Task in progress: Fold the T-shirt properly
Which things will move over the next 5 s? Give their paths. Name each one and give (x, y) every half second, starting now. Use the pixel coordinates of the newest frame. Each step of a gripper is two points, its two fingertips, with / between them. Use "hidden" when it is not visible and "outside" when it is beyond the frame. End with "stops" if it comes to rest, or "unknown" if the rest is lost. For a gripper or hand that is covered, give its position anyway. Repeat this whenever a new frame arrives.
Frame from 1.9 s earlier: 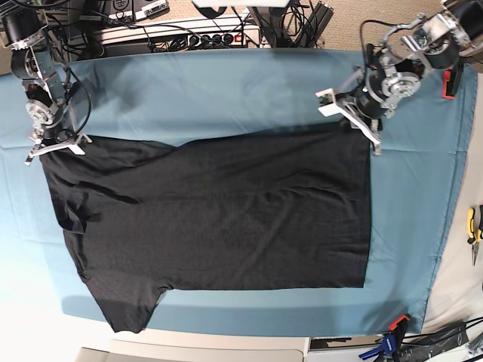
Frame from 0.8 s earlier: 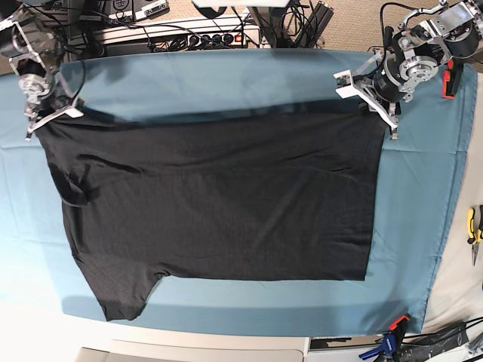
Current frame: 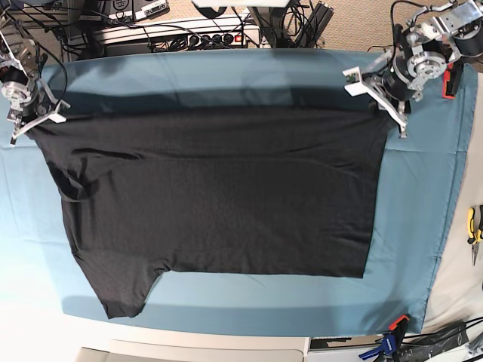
black T-shirt: (211, 197) (212, 183) (214, 173) (214, 169) (214, 165) (213, 161) stops
robot's left gripper: (376, 118)/(376, 117) (373, 98)/(373, 97) (375, 83)/(375, 82) (378, 83)/(378, 82) (378, 69)/(378, 68) (377, 69)/(376, 68) (378, 71)/(377, 66) (379, 76)/(377, 60) (380, 79)/(377, 63) (373, 72)/(369, 55) (391, 111)/(385, 95)
robot's right gripper: (23, 118)/(22, 119) (26, 101)/(25, 102) (35, 86)/(35, 88) (36, 79)/(35, 81) (35, 74)/(35, 75) (34, 72)/(34, 74) (33, 70)/(32, 72) (32, 60)/(27, 77) (31, 66)/(27, 83) (53, 80)/(47, 96) (26, 128)/(12, 139)

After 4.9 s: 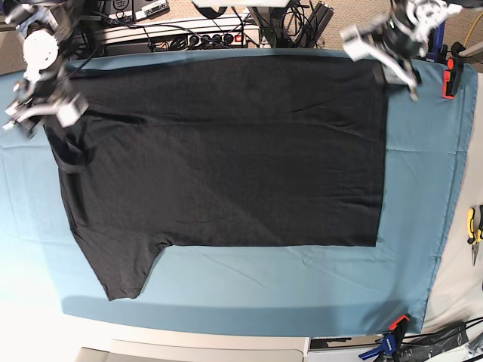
robot's left gripper: (382, 94)/(378, 78) (404, 146)/(393, 129) (382, 163)/(366, 149) (369, 228)/(354, 218) (398, 263)/(384, 262) (405, 241)/(392, 244) (383, 236)/(370, 239) (383, 236)/(370, 238) (388, 232)/(377, 238) (375, 232)/(365, 238) (370, 233)/(369, 233)
robot's right gripper: (34, 115)/(24, 128) (34, 161)/(16, 163) (53, 214)/(38, 212) (66, 267)/(53, 264) (109, 280)/(94, 278) (120, 270)/(103, 271) (124, 269)/(107, 272) stops

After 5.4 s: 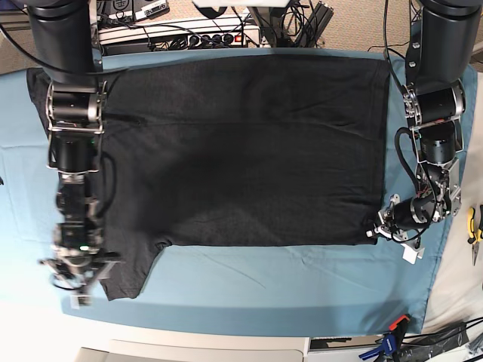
black T-shirt: (212, 159) (212, 159) (212, 159) (212, 159) (212, 159) (212, 159) (212, 159) (212, 159) (211, 159) (211, 156) (211, 148)
robot's left gripper: (371, 233)/(370, 234) (371, 233)/(370, 234) (371, 234)/(370, 234) (370, 234)/(369, 234) (370, 234)/(369, 234) (369, 234)/(368, 235) (368, 235)/(367, 235) (368, 235)/(367, 235) (361, 238)/(361, 238) (375, 242)/(374, 242) (393, 215)/(392, 216)
robot's right gripper: (102, 269)/(85, 270) (67, 254)/(54, 245) (73, 242)/(61, 232) (73, 236)/(62, 226) (74, 227)/(63, 217) (83, 221)/(71, 212) (89, 226)/(78, 217) (91, 223)/(90, 222) (85, 221)/(84, 220) (63, 225)/(62, 224) (66, 211)/(65, 210)

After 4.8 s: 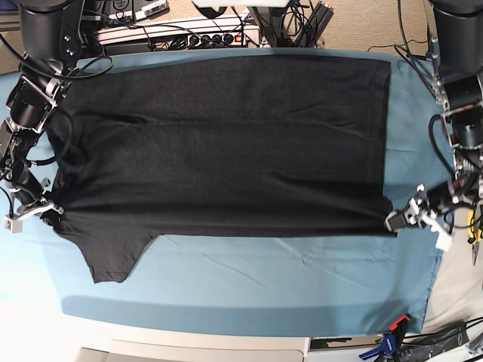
black T-shirt: (211, 153) (211, 141) (210, 136) (210, 131) (210, 125) (210, 119) stops
robot's left gripper: (391, 231)/(391, 231) (393, 208)/(393, 209) (411, 201)/(411, 202) (405, 173)/(404, 174) (400, 155)/(400, 156) (398, 149)/(397, 149) (398, 149)/(397, 149) (394, 143)/(387, 140) (387, 159)/(379, 152) (386, 163)/(379, 156) (385, 163)/(378, 156)
robot's right gripper: (62, 220)/(61, 220) (61, 195)/(60, 194) (63, 184)/(62, 184) (57, 188)/(56, 187) (59, 165)/(58, 165) (39, 154)/(38, 154) (42, 149)/(41, 149) (45, 149)/(35, 149) (27, 197)/(17, 196) (33, 238)/(26, 231) (80, 228)/(73, 219)

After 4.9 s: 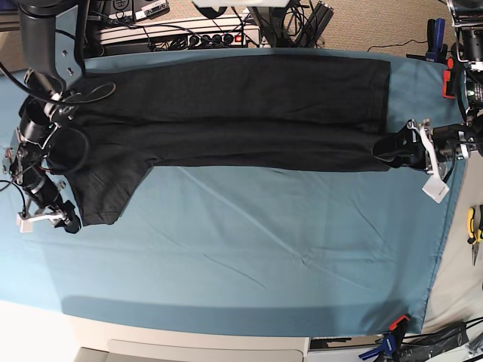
robot's right gripper: (81, 229)/(75, 221) (80, 215)/(71, 206) (98, 217)/(87, 211) (100, 217)/(91, 211) (110, 215)/(109, 215) (97, 213)/(97, 212) (109, 178)/(109, 179) (122, 145)/(121, 146) (130, 115)/(129, 116) (134, 95)/(133, 96) (132, 84)/(131, 84)

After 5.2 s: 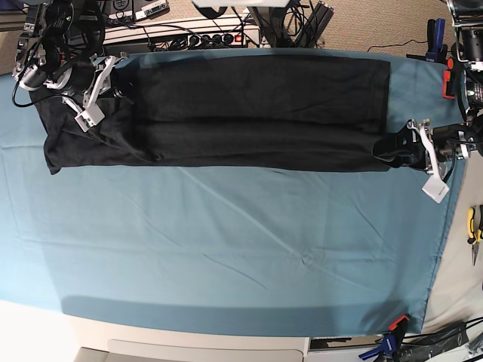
robot's left gripper: (385, 163)/(378, 156) (389, 160)/(381, 153) (400, 146)/(388, 140) (406, 143)/(393, 139) (464, 189)/(451, 191) (471, 170)/(462, 175) (440, 133)/(432, 134) (416, 130)/(409, 132) (405, 141)/(398, 144) (377, 140)/(370, 141) (377, 133)/(370, 134)
robot's right gripper: (132, 84)/(131, 84) (138, 82)/(127, 89) (135, 116)/(123, 127) (136, 123)/(123, 134) (135, 123)/(122, 134) (141, 121)/(128, 131) (139, 121)/(125, 131) stops

